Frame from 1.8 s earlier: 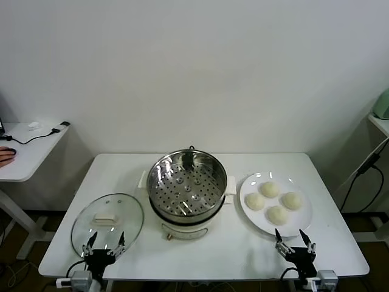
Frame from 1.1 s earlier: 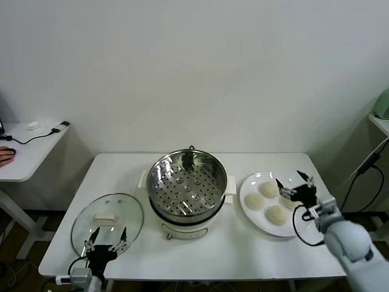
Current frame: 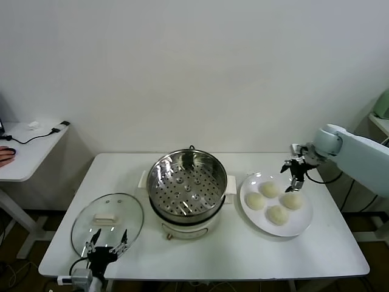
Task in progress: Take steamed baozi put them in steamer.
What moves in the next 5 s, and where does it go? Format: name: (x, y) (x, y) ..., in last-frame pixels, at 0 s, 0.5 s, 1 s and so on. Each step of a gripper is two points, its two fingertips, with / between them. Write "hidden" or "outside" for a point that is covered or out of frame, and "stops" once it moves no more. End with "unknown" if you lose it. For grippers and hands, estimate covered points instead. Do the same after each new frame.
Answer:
white baozi: (270, 189) (270, 190) (268, 186) (260, 169) (234, 159) (200, 163) (193, 167) (190, 169) stops
robot's left gripper: (101, 229)/(126, 229) (101, 230)/(126, 230) (103, 231)/(129, 232) (103, 231)/(129, 231) (105, 226)/(131, 227) (102, 226)/(128, 226) (104, 225)/(129, 225) (104, 224)/(130, 224) (107, 223)/(133, 224) (105, 222)/(131, 223) (104, 226)/(131, 226)
robot's right gripper: (282, 176)/(286, 195) (275, 178)/(278, 196) (271, 183)/(273, 198) (265, 170)/(267, 184) (213, 144)/(224, 159) (189, 164)/(207, 172) (185, 166)/(202, 170) (180, 166)/(201, 171) (205, 140)/(226, 152) (260, 159)/(271, 179) (264, 184)/(269, 204)

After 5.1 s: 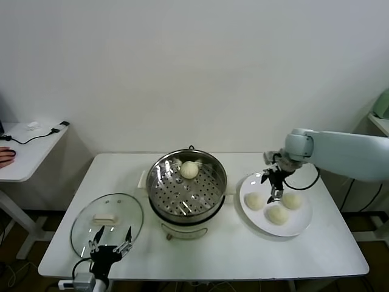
white baozi: (255, 201) (255, 201) (253, 195) (251, 170) (200, 155) (176, 172) (168, 184) stops
robot's left gripper: (104, 227)/(130, 227) (104, 227)/(130, 227) (104, 226)/(130, 227) (107, 223)/(133, 224) (108, 220)/(135, 221) (108, 221)/(135, 221) (110, 220)/(136, 221) (111, 220)/(138, 221) (112, 219)/(138, 220) (109, 223)/(135, 224) (110, 224)/(136, 225)
robot's right gripper: (262, 186)/(267, 206) (257, 191)/(261, 210) (256, 191)/(258, 206) (253, 159)/(257, 175) (195, 144)/(197, 162) (177, 167)/(178, 185) (172, 175)/(172, 193) (178, 166)/(180, 187) (247, 152)/(253, 174) (277, 187)/(284, 208) (279, 201)/(283, 222)

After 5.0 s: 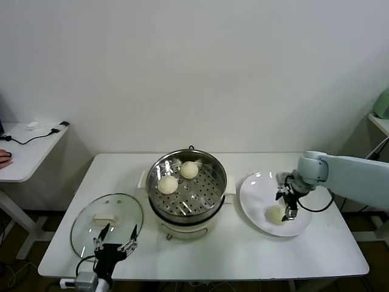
white baozi: (277, 215) (278, 214) (271, 195) (234, 169) (193, 177) (188, 189) (183, 200) (181, 205) stops
robot's right gripper: (279, 201)/(283, 222) (278, 206)/(281, 222) (275, 191)/(279, 206) (217, 148)/(228, 162) (181, 188)/(198, 193) (173, 204)/(192, 206) (181, 185)/(206, 191) (258, 148)/(274, 166) (291, 176)/(299, 196) (296, 191)/(301, 210) (294, 195)/(297, 208)

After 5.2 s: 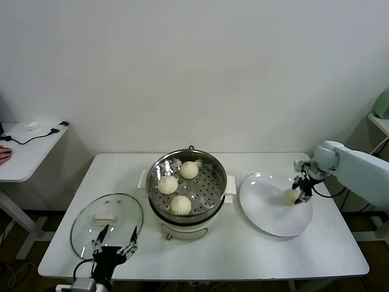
white baozi: (292, 196) (257, 153) (234, 169) (211, 184) (206, 187) stops
robot's left gripper: (109, 225)/(136, 226) (113, 222)/(140, 223) (115, 221)/(142, 223) (114, 222)/(141, 223) (112, 221)/(139, 223) (111, 215)/(138, 217) (110, 210)/(137, 213) (102, 206)/(130, 208) (83, 203)/(111, 209) (88, 212)/(103, 223) (91, 213)/(101, 225)
robot's right gripper: (294, 189)/(297, 203) (255, 146)/(257, 161) (214, 165)/(216, 181) (213, 179)/(214, 195) (208, 173)/(210, 195) (207, 125)/(200, 146) (250, 115)/(233, 129) (288, 164)/(268, 169) (294, 204)/(272, 206) (294, 211)/(271, 211) (292, 209)/(269, 210)

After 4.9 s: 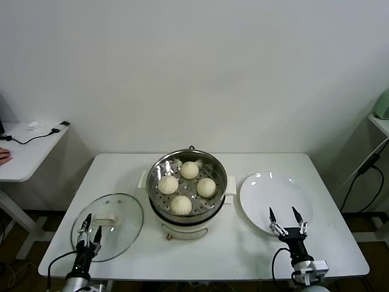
glass lid with white handle: (107, 227) (107, 227) (102, 222) (93, 213) (84, 205) (113, 192) (153, 178) (183, 178) (186, 180) stops
robot's left gripper: (91, 214)/(101, 226) (94, 208)/(103, 219) (98, 209)/(102, 215) (98, 213)/(99, 214) (78, 198)/(79, 199) (85, 164)/(87, 166) (139, 158)/(140, 160) (173, 156)/(174, 158) (180, 159)/(181, 161) (179, 163)/(180, 164) (181, 164)/(182, 168)
robot's right gripper: (292, 209)/(269, 210) (292, 210)/(269, 211) (290, 210)/(267, 210) (288, 208)/(265, 209) (290, 205)/(266, 206) (290, 205)/(266, 207) (294, 209)/(270, 211) (300, 213)/(276, 213) (308, 214)/(283, 212) stops

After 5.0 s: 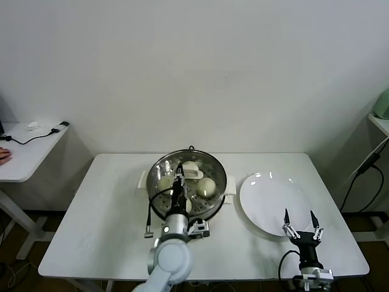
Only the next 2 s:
robot's left gripper: (181, 164)/(182, 168) (177, 158)/(187, 174) (117, 162)/(144, 172) (94, 197)/(120, 198) (97, 208)/(123, 209)
robot's right gripper: (310, 213)/(285, 211) (307, 213)/(282, 212) (303, 212)/(278, 211) (301, 210)/(276, 210) (297, 211)/(273, 211)

